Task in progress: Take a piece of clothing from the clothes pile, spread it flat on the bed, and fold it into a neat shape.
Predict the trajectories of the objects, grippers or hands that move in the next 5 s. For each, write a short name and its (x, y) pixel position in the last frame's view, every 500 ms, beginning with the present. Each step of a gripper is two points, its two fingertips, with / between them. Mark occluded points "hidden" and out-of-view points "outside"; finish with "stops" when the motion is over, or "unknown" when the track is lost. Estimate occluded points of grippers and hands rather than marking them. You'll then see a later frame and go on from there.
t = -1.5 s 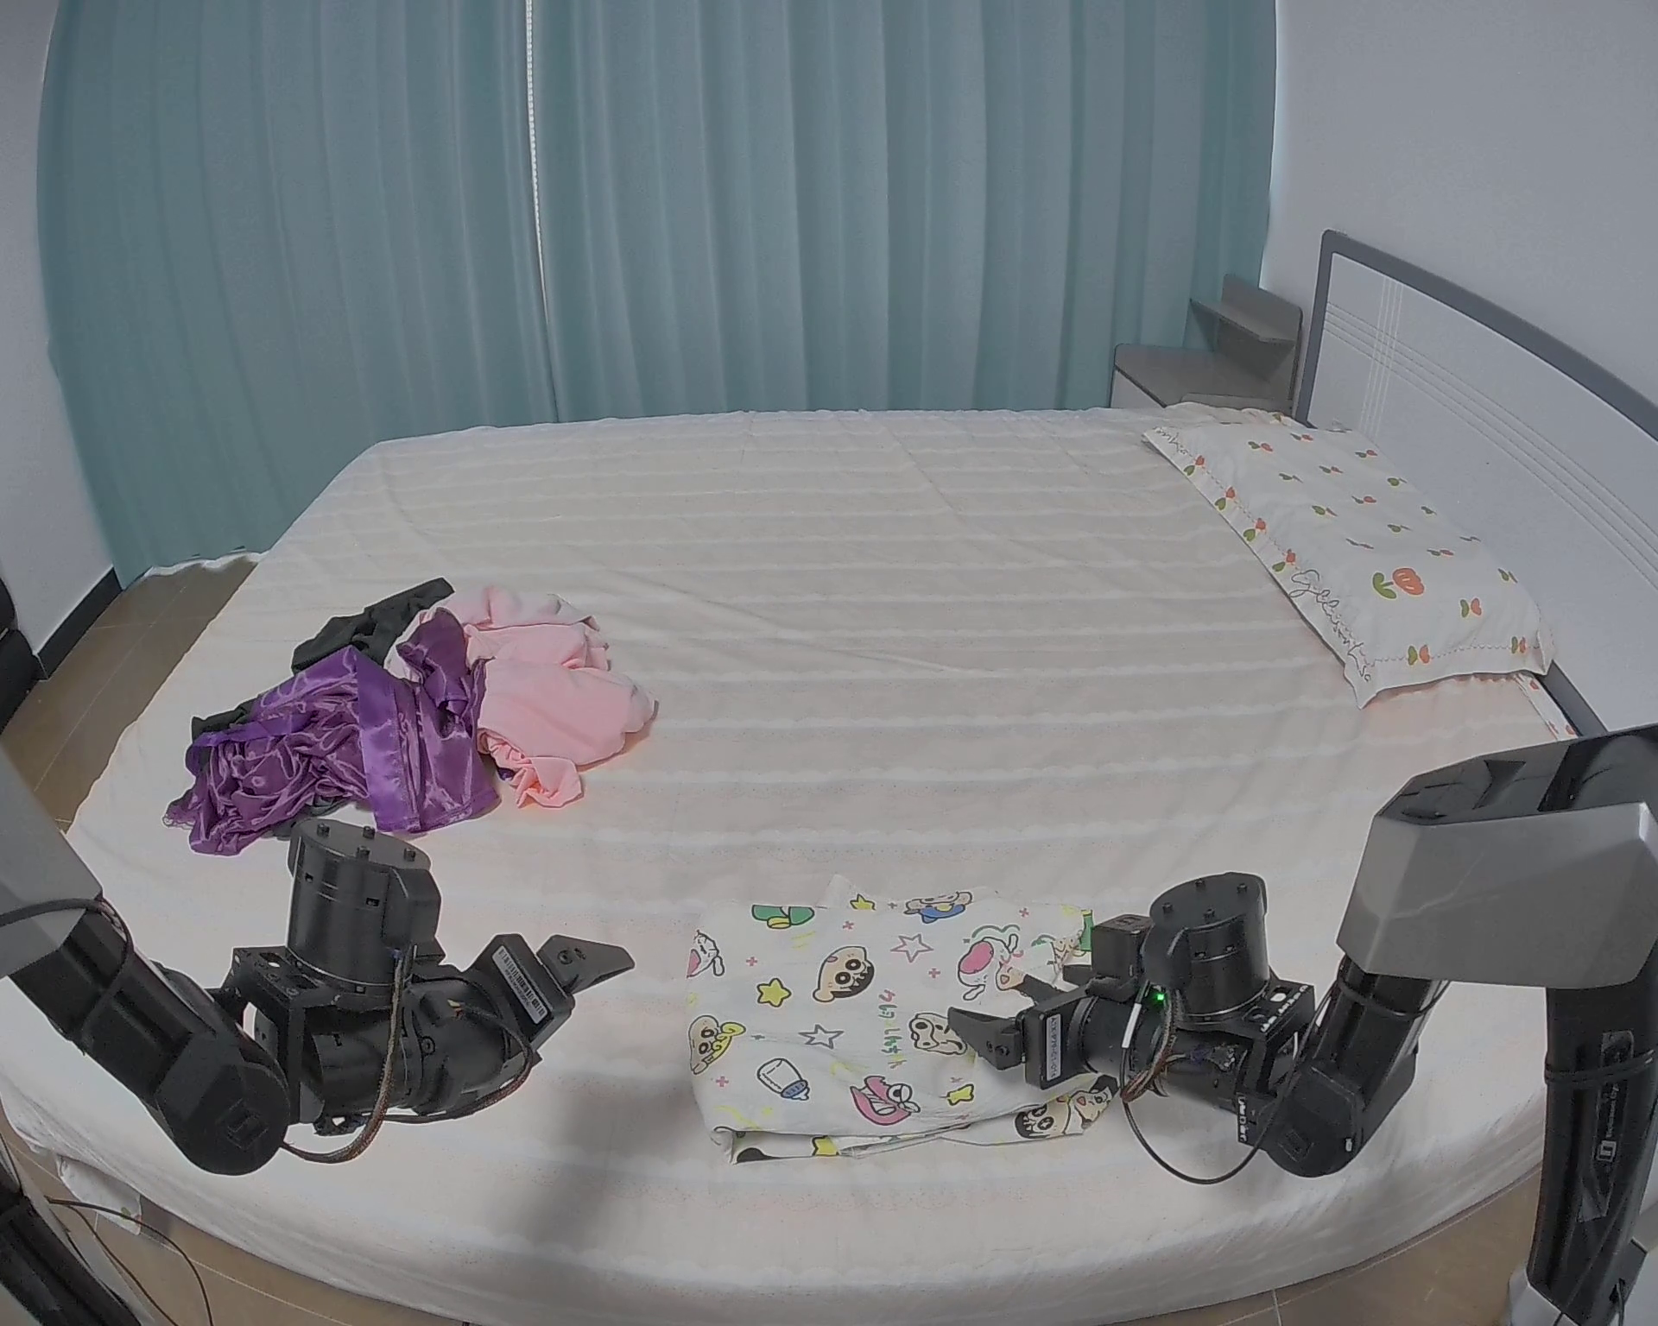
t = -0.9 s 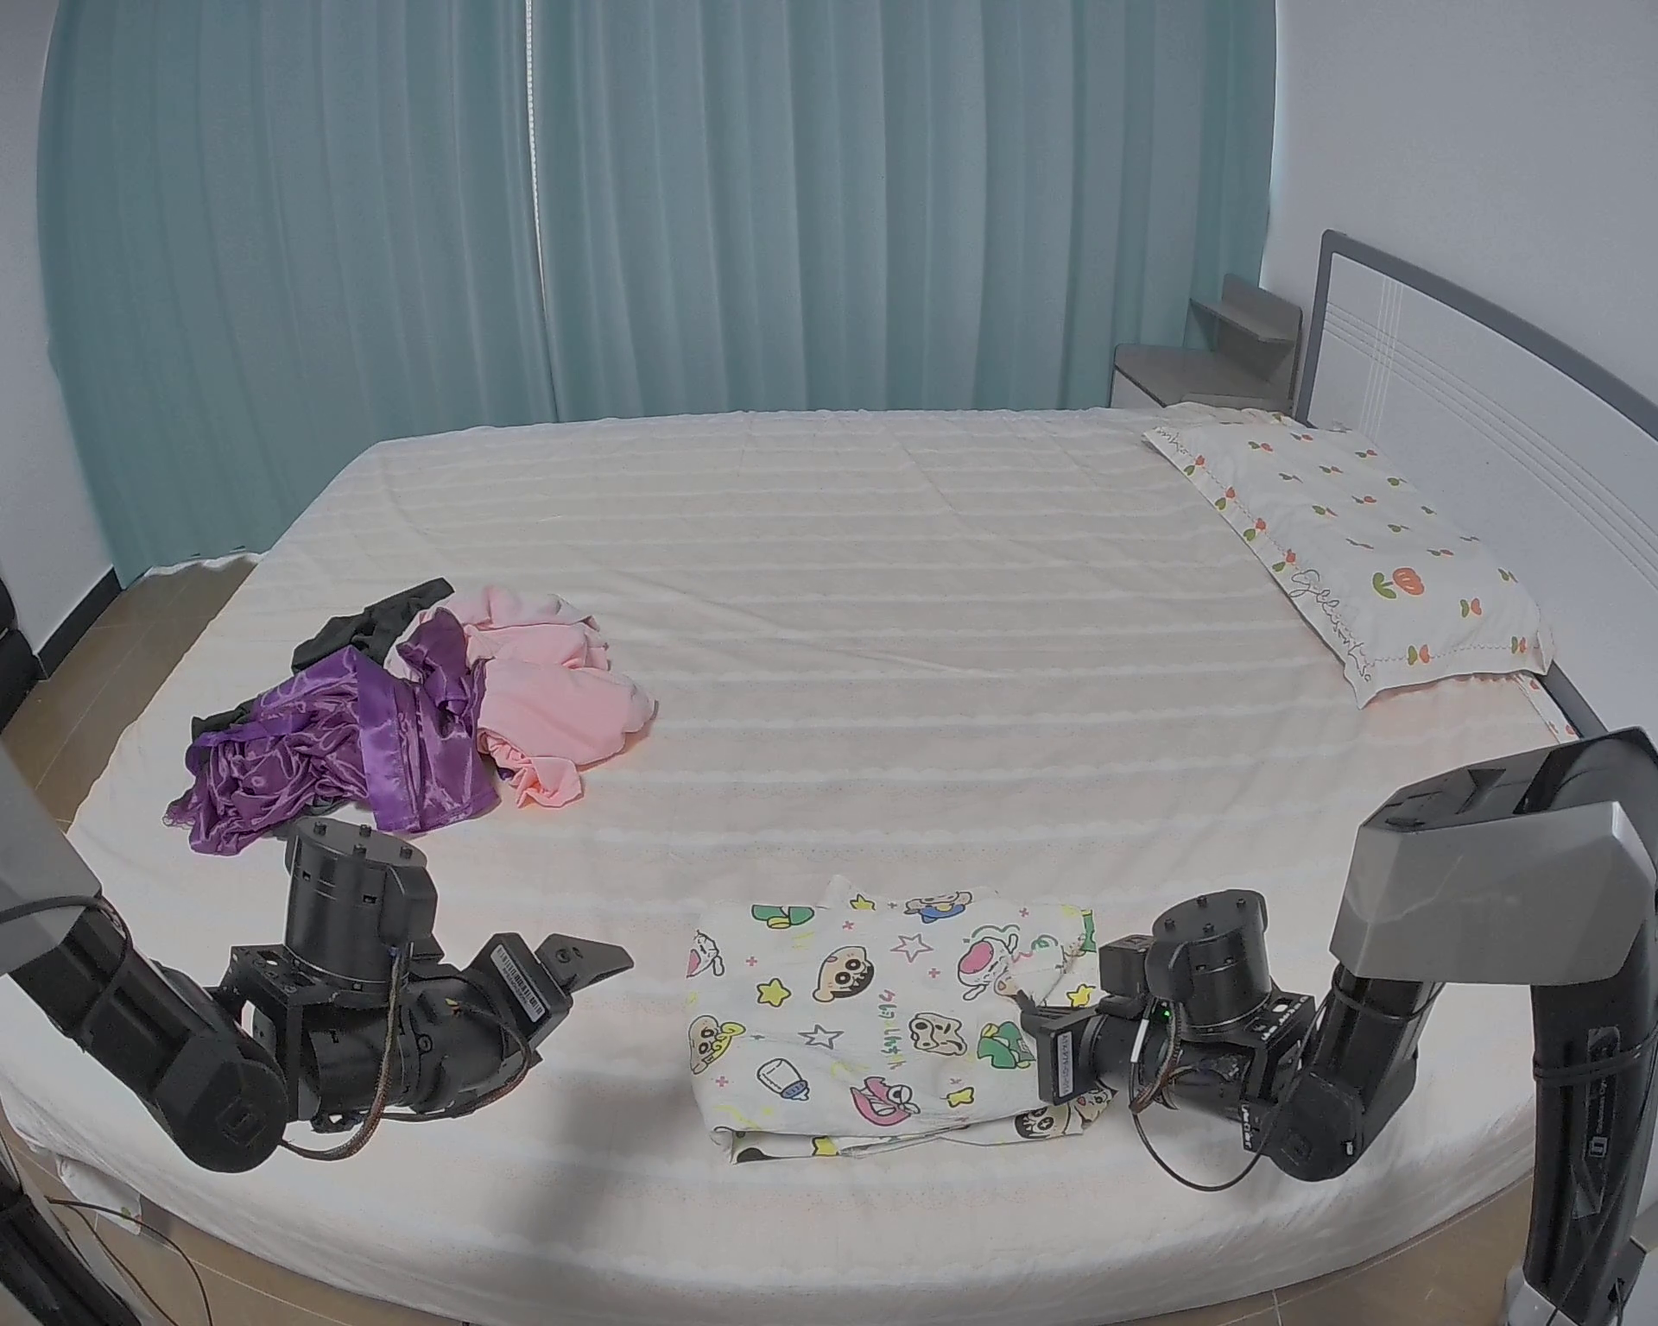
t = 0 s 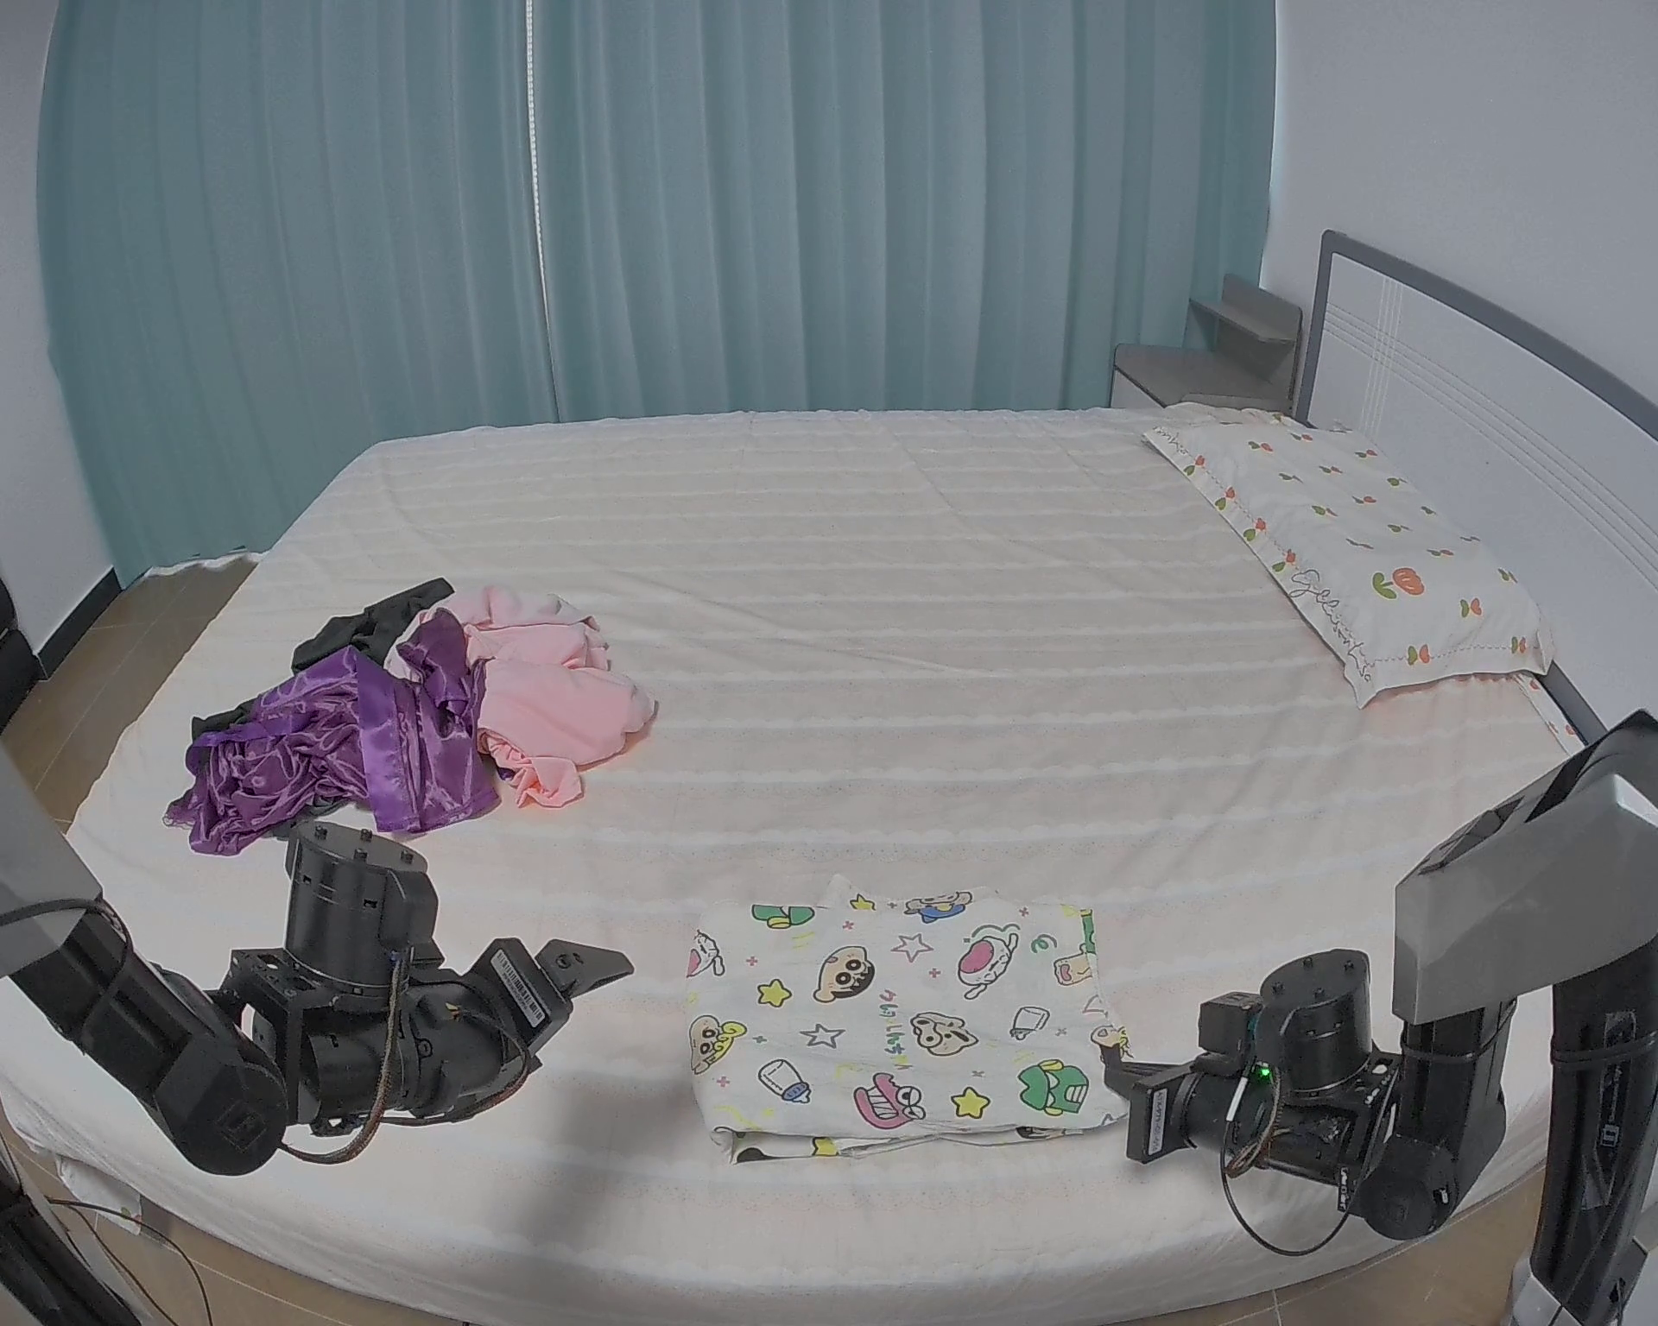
white cartoon-print garment: (904, 1023) (908, 1025) (911, 1028) (917, 1056) (920, 1070) (920, 1070) (919, 1069) (916, 1068) (911, 1068) (907, 1062) (899, 1054)
robot's left gripper: (536, 1058)/(623, 970) (539, 1065)/(626, 977) (548, 1069)/(631, 976) (548, 1081)/(631, 989) (617, 1092)/(723, 1029) (674, 1062)/(785, 1017) (717, 1062)/(799, 1041) (738, 1058)/(747, 1056) (727, 1063)/(736, 1060) (721, 1053)/(730, 1051) (706, 1028)/(715, 1026)
robot's right gripper: (1113, 1075)/(1118, 1073) (1125, 1114)/(1131, 1112) (1088, 1109)/(1194, 1086) (1087, 1063)/(1189, 1059) (1063, 1028)/(1151, 1034) (1041, 1035)/(1128, 1043) (1020, 1049)/(1084, 1051) (1051, 1038)/(1057, 1038) stops

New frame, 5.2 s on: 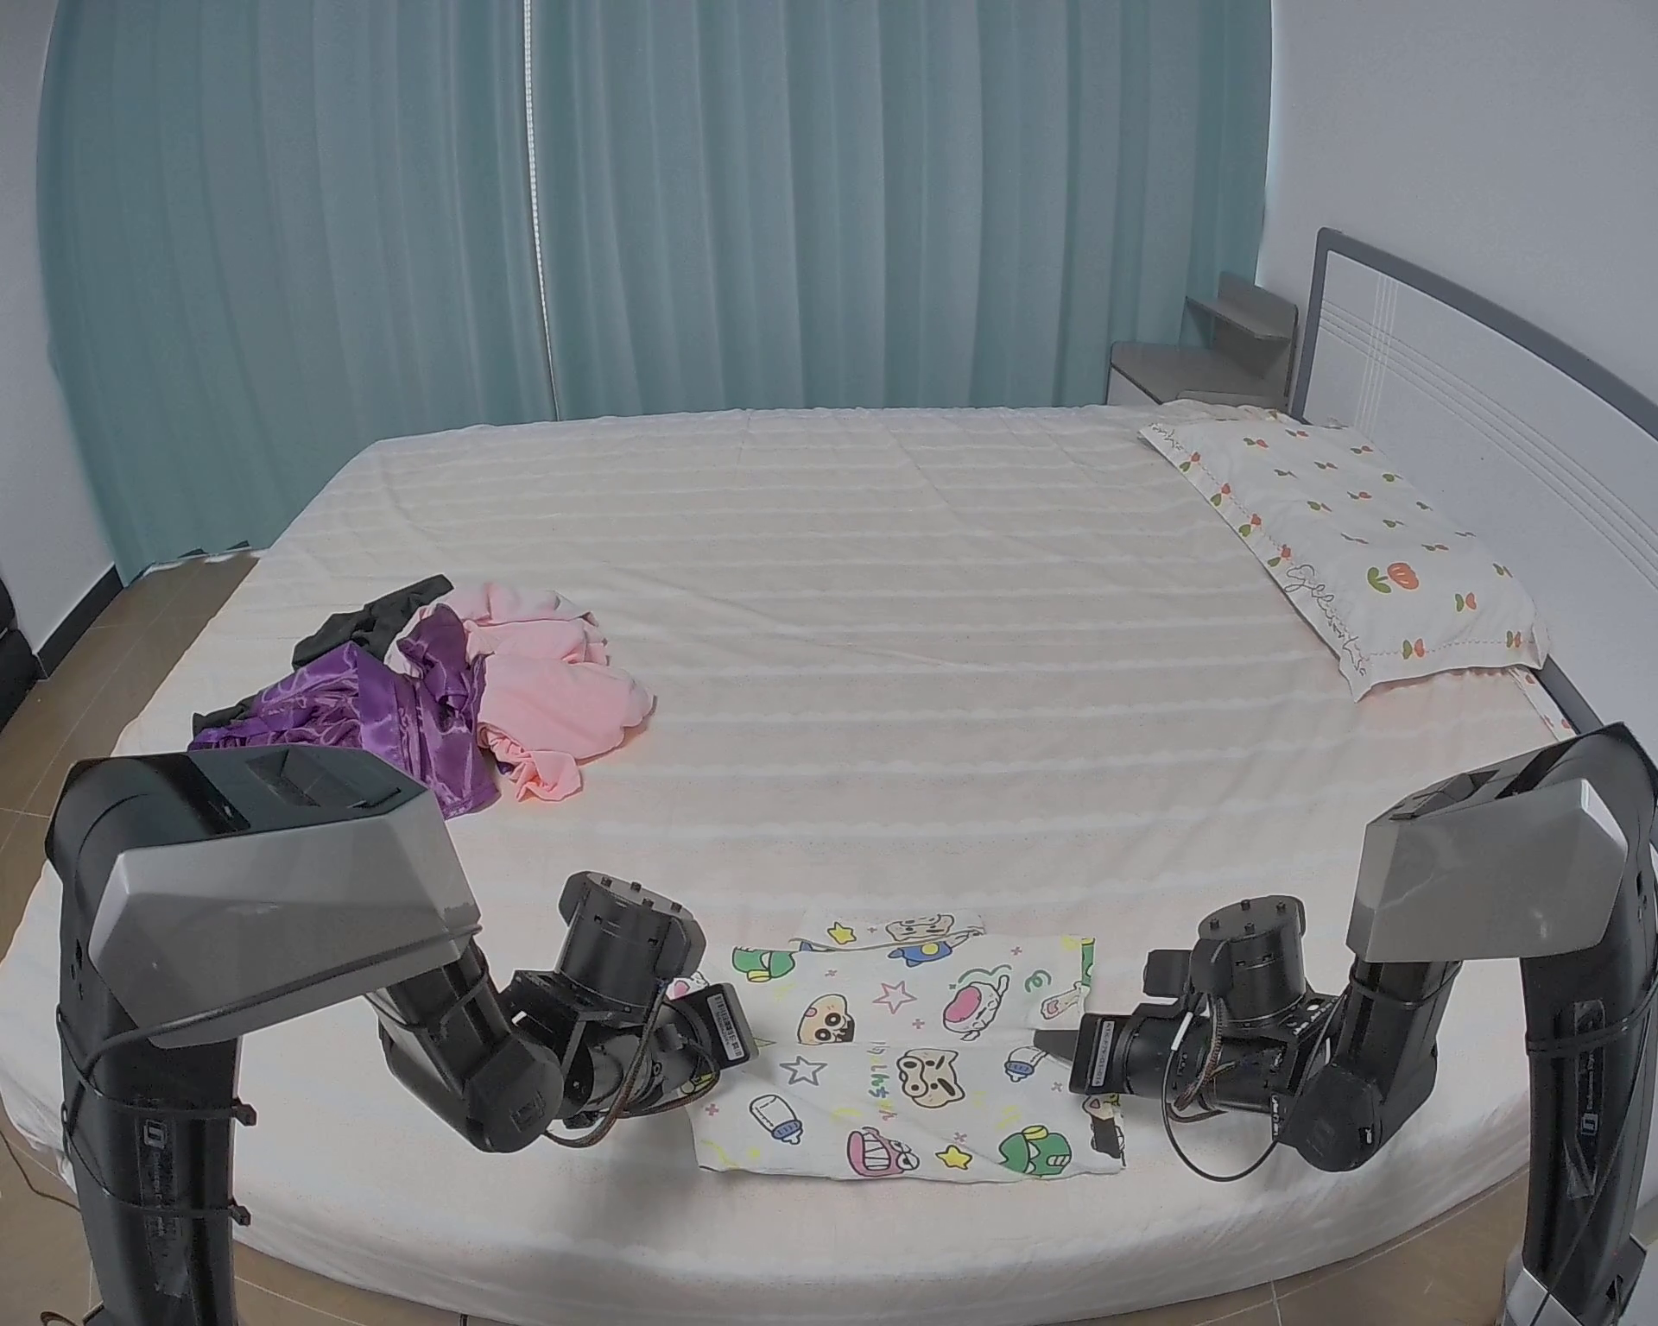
robot's left gripper: (705, 1029)/(714, 1026) (698, 1026)/(706, 1023) (698, 1024)/(707, 1021) (692, 1033)/(707, 1028) (630, 1059)/(740, 1020) (596, 1076)/(682, 1014) (580, 1096)/(662, 1031) stops
robot's right gripper: (1054, 1031)/(1059, 1032) (1051, 1025)/(1056, 1026) (1051, 1027)/(1056, 1027) (1052, 1026)/(1058, 1026) (1024, 1026)/(1113, 1031) (1068, 1110)/(1156, 1102) (1090, 1152)/(1119, 1147) (1129, 1164)/(1134, 1163) (1099, 1158)/(1183, 1138) (1054, 991)/(1143, 989) (1022, 945)/(1092, 951)

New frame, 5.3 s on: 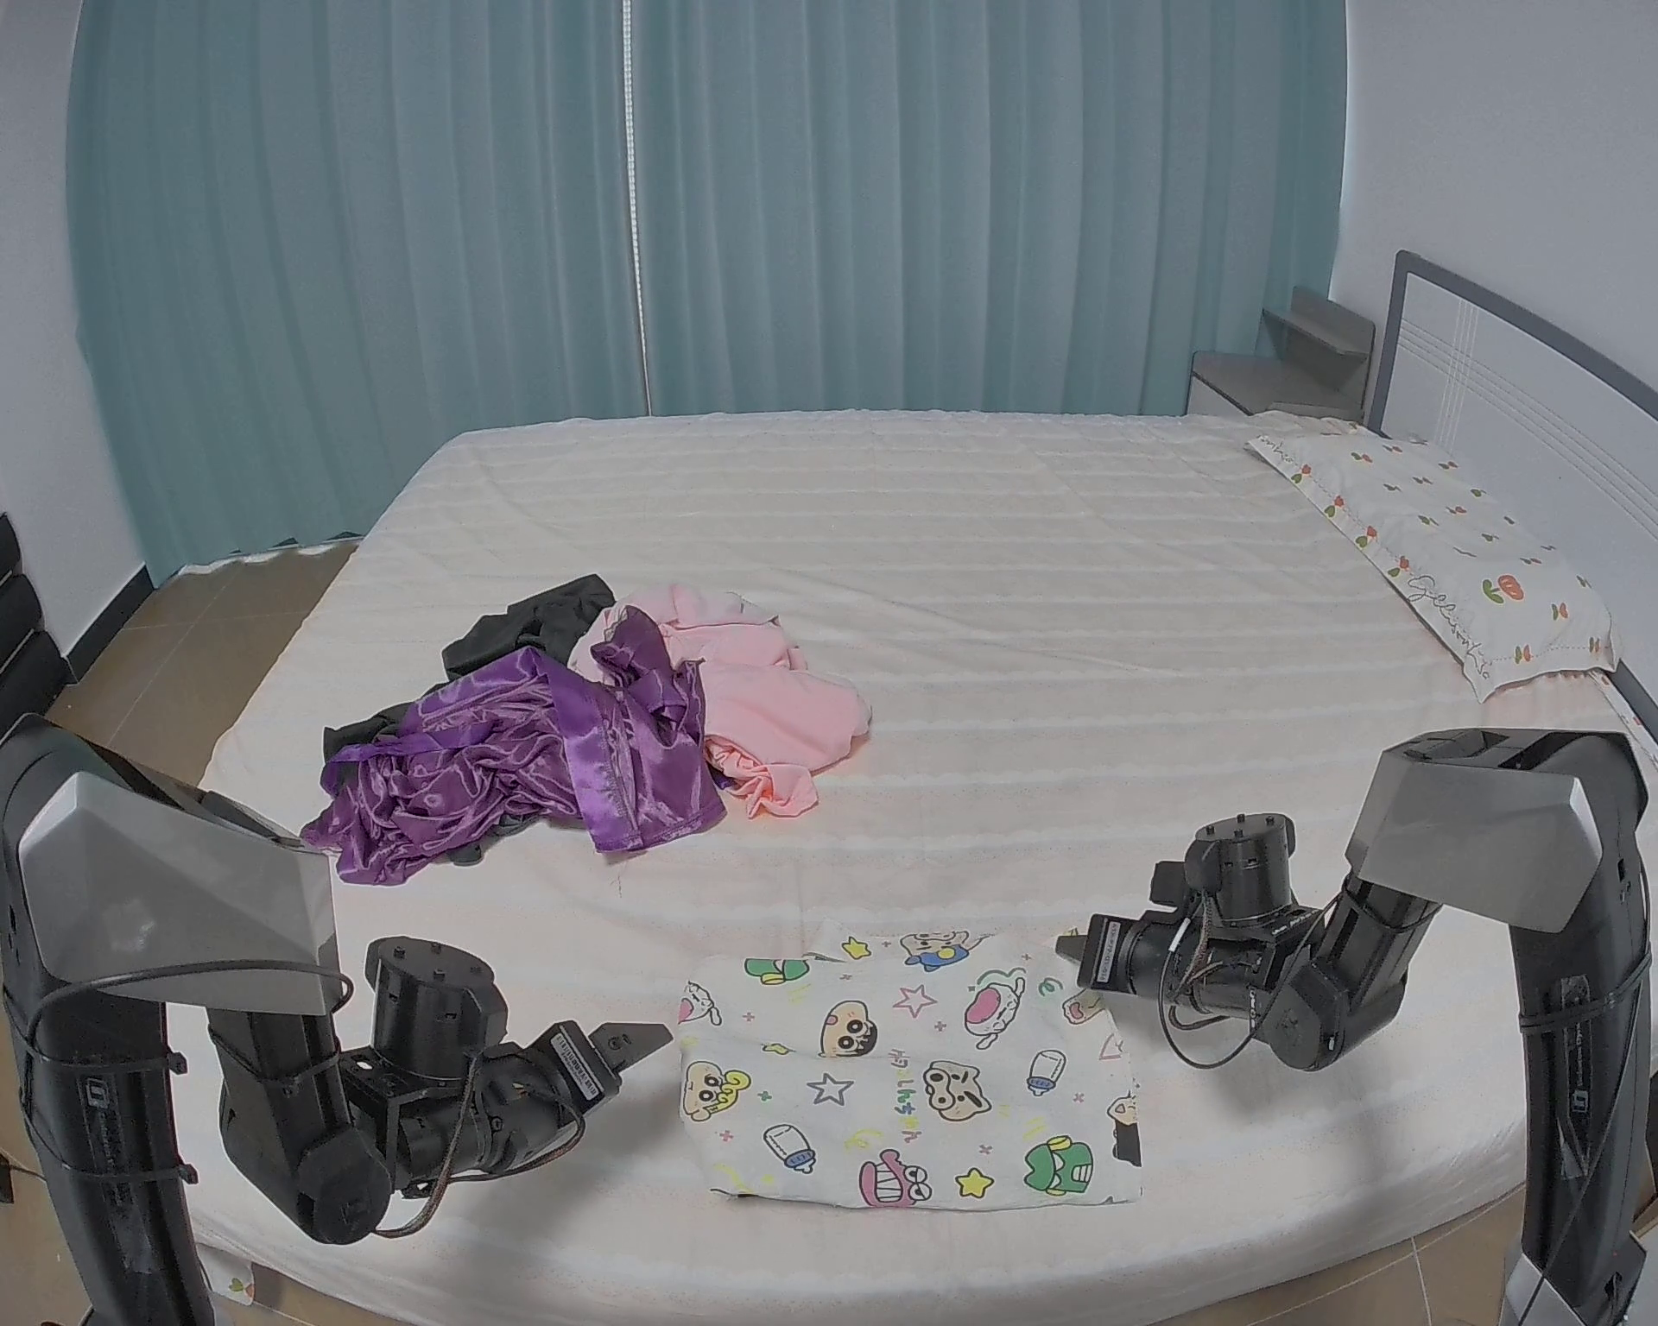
robot's left gripper: (579, 1100)/(662, 1035) (579, 1100)/(662, 1036) (579, 1100)/(662, 1036) (567, 1072)/(648, 1006) (391, 900)/(478, 843) (207, 937)/(308, 915) (91, 1048)/(185, 1058) (15, 1081)/(100, 1085) (35, 1080)/(145, 1113) (97, 1112)/(218, 1174) (96, 1111)/(216, 1173)
robot's right gripper: (1065, 937)/(1069, 938) (1087, 915)/(1091, 916) (1097, 905)/(1102, 906) (1091, 863)/(1174, 895) (1216, 780)/(1296, 818) (1373, 814)/(1446, 823) (1483, 985)/(1555, 958) (1540, 1126)/(1627, 1065) (1586, 1095)/outside (1599, 1087)/outside (1556, 1121)/(1656, 1057)

